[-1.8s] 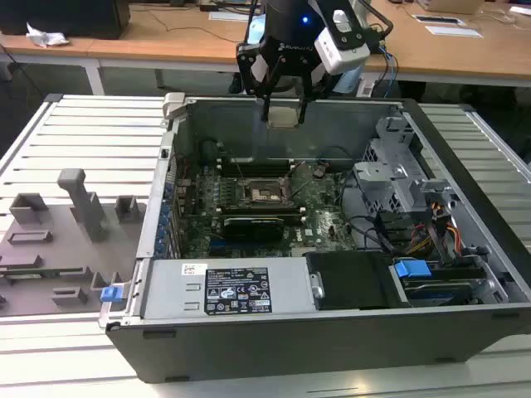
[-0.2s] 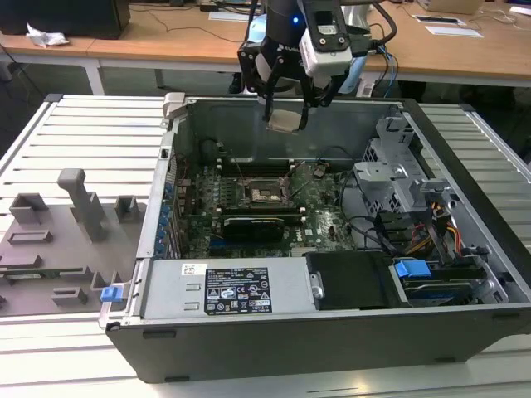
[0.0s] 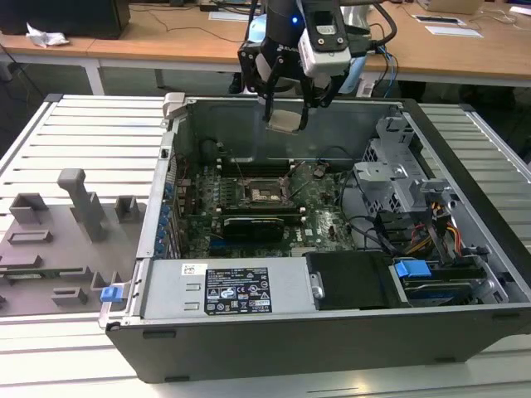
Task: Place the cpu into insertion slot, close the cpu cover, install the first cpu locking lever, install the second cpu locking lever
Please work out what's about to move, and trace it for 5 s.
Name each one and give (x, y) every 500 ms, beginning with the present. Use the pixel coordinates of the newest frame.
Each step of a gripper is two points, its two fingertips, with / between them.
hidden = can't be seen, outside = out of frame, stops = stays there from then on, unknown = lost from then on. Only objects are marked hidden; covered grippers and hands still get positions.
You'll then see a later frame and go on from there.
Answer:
gripper: (301, 128)/(271, 121) (301, 129)/(272, 122) (301, 131)/(273, 122) (301, 132)/(273, 122) (301, 134)/(275, 123) (301, 136)/(275, 124) (301, 138)/(276, 125) (300, 140)/(278, 125) (298, 142)/(279, 126) stops

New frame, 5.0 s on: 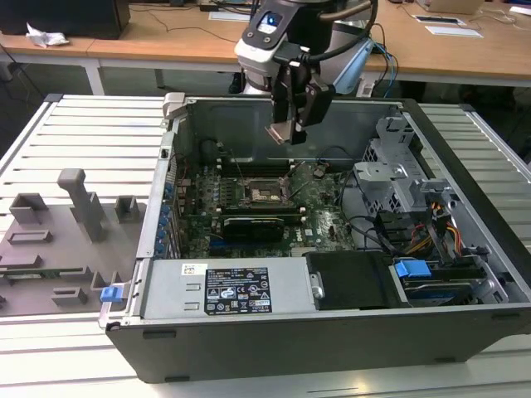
silver square CPU: (285, 131) (285, 131) (286, 132) (286, 132) (285, 134) (282, 135) (280, 135) (278, 135) (276, 136) (275, 139) (275, 141)
gripper: (296, 144)/(281, 127) (294, 145)/(283, 128) (293, 146)/(284, 128) (290, 147)/(285, 129) (288, 147)/(284, 129) (285, 148)/(280, 130) (284, 149)/(279, 131) (280, 149)/(276, 132) (279, 149)/(275, 132) (278, 150)/(274, 133) (277, 154)/(273, 137)

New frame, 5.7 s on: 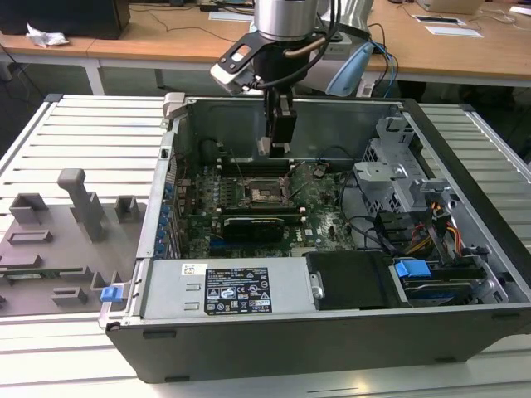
silver square CPU: (274, 145) (273, 148) (273, 150) (272, 154) (272, 158) (272, 162) (270, 168) (269, 172) (268, 176) (268, 180) (268, 181)
gripper: (276, 157)/(273, 140) (276, 160)/(272, 144) (276, 163)/(272, 147) (275, 167)/(271, 150) (275, 170)/(271, 154) (274, 174)/(271, 157) (273, 180)/(270, 163) (273, 184)/(269, 167) (272, 188)/(269, 172) (272, 192)/(268, 176) (272, 193)/(268, 176)

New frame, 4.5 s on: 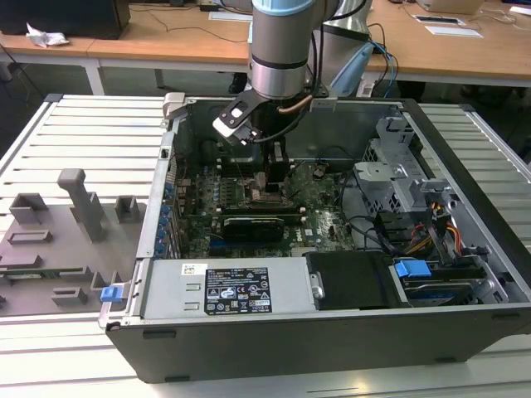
silver square CPU: (268, 180) (268, 181) (268, 183) (267, 185) (266, 187) stops
gripper: (272, 192)/(268, 176) (272, 193)/(268, 176) (271, 195)/(268, 178) (270, 197)/(267, 181) stops

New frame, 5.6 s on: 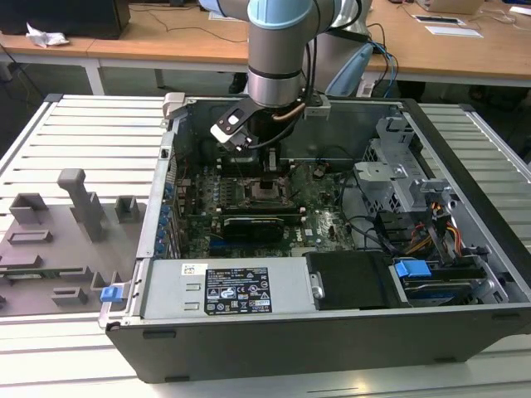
gripper: (267, 190)/(266, 188) (267, 188)/(267, 188) (267, 187)/(267, 186) (267, 185)/(267, 184) (268, 181)/(267, 181) (268, 178)/(268, 178) (268, 172)/(268, 172) (269, 167)/(269, 167) (269, 168)/(269, 167) (273, 167)/(273, 167) (279, 166)/(279, 165)

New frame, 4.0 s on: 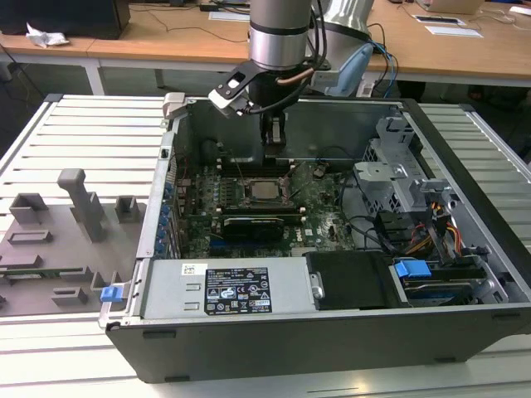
gripper: (269, 168)/(269, 167) (273, 167)/(273, 167) (279, 166)/(279, 165) (285, 166)/(285, 165) (291, 166)/(291, 165) (295, 165)/(295, 165) (299, 165)/(299, 165) (303, 165)/(302, 165) (307, 165)/(307, 165) (313, 165)/(313, 165) (319, 165)/(319, 165)

